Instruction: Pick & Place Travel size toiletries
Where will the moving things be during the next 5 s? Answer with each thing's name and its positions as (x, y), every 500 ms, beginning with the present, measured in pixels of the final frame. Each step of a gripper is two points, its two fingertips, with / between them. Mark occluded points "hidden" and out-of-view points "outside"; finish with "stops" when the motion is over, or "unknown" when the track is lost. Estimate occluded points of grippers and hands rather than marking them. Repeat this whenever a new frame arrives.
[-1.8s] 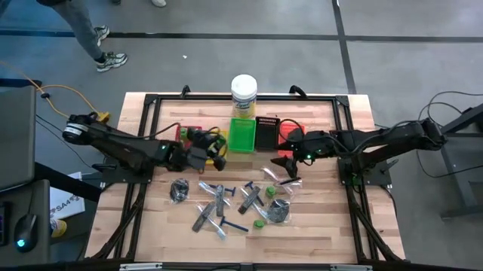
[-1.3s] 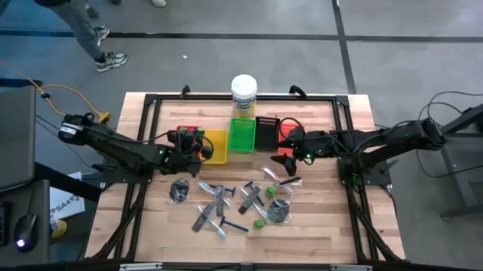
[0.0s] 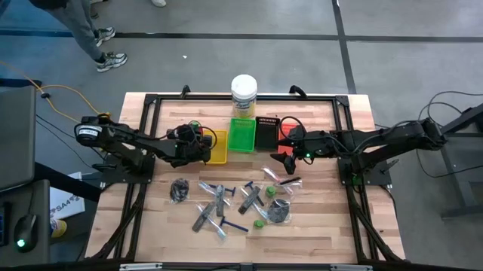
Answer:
robot's left gripper: (194, 123)/(198, 124) (193, 122)/(198, 123) (193, 120)/(199, 121) (200, 115)/(206, 116) (204, 119)/(209, 122) (205, 122)/(210, 125) (207, 125)/(212, 128) (208, 126)/(213, 130) (208, 127)/(213, 130) (209, 127)/(213, 131) (217, 135)/(220, 139)
robot's right gripper: (270, 154)/(275, 143) (270, 154)/(275, 143) (270, 154)/(275, 143) (271, 159)/(275, 148) (277, 168)/(281, 156) (273, 186)/(279, 173) (275, 202)/(280, 190) (267, 201)/(274, 190) (264, 197)/(270, 189) (266, 198)/(268, 195) (262, 193)/(263, 189)

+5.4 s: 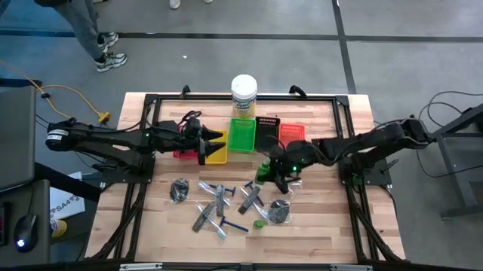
small green bottle: (263, 172) (259, 160) (260, 159) (260, 159) (260, 161) (258, 163) (237, 148) (206, 144) (189, 141) stops
robot's left gripper: (224, 134)/(226, 143) (247, 138)/(249, 150) (262, 146)/(264, 157) (265, 152)/(266, 161) (265, 157)/(265, 162) (264, 159)/(264, 163) (245, 143)/(247, 147) (214, 139)/(217, 142) (198, 135)/(202, 137) (192, 135)/(196, 137) (189, 136)/(193, 138)
robot's right gripper: (258, 178)/(258, 175) (254, 166)/(254, 162) (254, 166)/(254, 162) (254, 166)/(254, 162) (254, 167)/(254, 163) (256, 171)/(255, 162) (270, 157)/(273, 145) (274, 148)/(278, 136) (274, 146)/(278, 135) stops

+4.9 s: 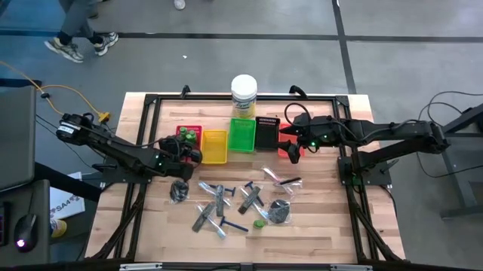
robot's left gripper: (190, 137)/(194, 138) (188, 136)/(192, 137) (188, 136)/(192, 137) (188, 136)/(194, 138) (192, 134)/(198, 137) (196, 131)/(202, 134) (204, 127)/(210, 131) (210, 138)/(215, 143) (212, 147)/(216, 153) (212, 151)/(216, 157) (212, 153)/(215, 159)
robot's right gripper: (274, 143)/(279, 132) (274, 141)/(280, 130) (274, 141)/(279, 130) (274, 141)/(279, 130) (274, 141)/(279, 130) (274, 143)/(279, 132) (275, 156)/(278, 144) (283, 181)/(283, 167) (279, 215)/(280, 200) (270, 232)/(269, 217) (260, 233)/(261, 218)

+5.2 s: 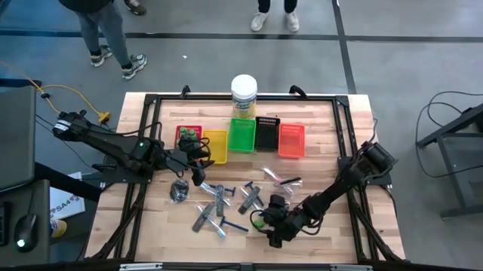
small green bottle: (258, 224) (258, 224) (256, 219) (254, 214) (247, 198) (238, 175) (236, 169) (236, 171) (236, 172) (235, 174) (229, 171)
robot's left gripper: (212, 154)/(215, 160) (212, 154)/(215, 161) (211, 154)/(214, 160) (208, 151)/(211, 157) (207, 151)/(209, 157) (219, 157)/(220, 166) (234, 156)/(237, 169) (241, 161)/(243, 173) (242, 169)/(242, 173) stops
robot's right gripper: (258, 232)/(259, 217) (257, 232)/(258, 220) (254, 229)/(255, 219) (251, 227)/(252, 223) (241, 205)/(241, 201) (231, 180)/(231, 176) (231, 178)/(231, 174) (229, 179)/(229, 175) (230, 179)/(229, 175) (231, 182)/(231, 175) (243, 183)/(243, 174)

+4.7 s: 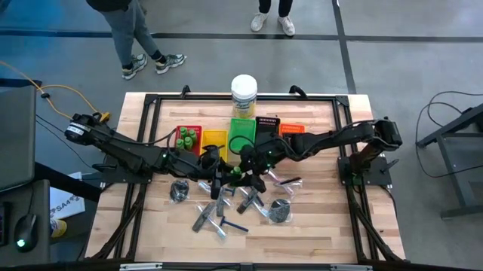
small green bottle: (235, 175) (226, 169) (201, 154) (188, 146) (186, 145) (187, 146) (190, 149) stops
robot's left gripper: (241, 171)/(242, 175) (232, 162)/(234, 166) (199, 142)/(202, 145) (188, 138)/(192, 140) (186, 139)/(190, 140) (186, 140)/(190, 141) (193, 143)/(197, 145) (195, 140)/(198, 142) (194, 141)/(199, 144) (193, 141)/(198, 144) (192, 140)/(201, 146)
robot's right gripper: (234, 184)/(233, 175) (249, 177)/(250, 166) (254, 163)/(256, 151) (253, 161)/(256, 150) stops

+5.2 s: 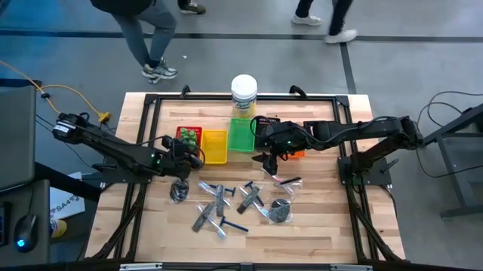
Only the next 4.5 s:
robot's left gripper: (191, 139)/(200, 145) (187, 137)/(196, 143) (197, 158)/(205, 163) (207, 187)/(214, 192) (203, 200)/(209, 207) (206, 200)/(211, 206) (206, 201)/(211, 207) (208, 205)/(212, 211) (209, 209)/(212, 214) (211, 211)/(212, 213)
robot's right gripper: (252, 157)/(256, 146) (253, 157)/(257, 147) (257, 161)/(262, 150) (259, 162)/(264, 152) stops

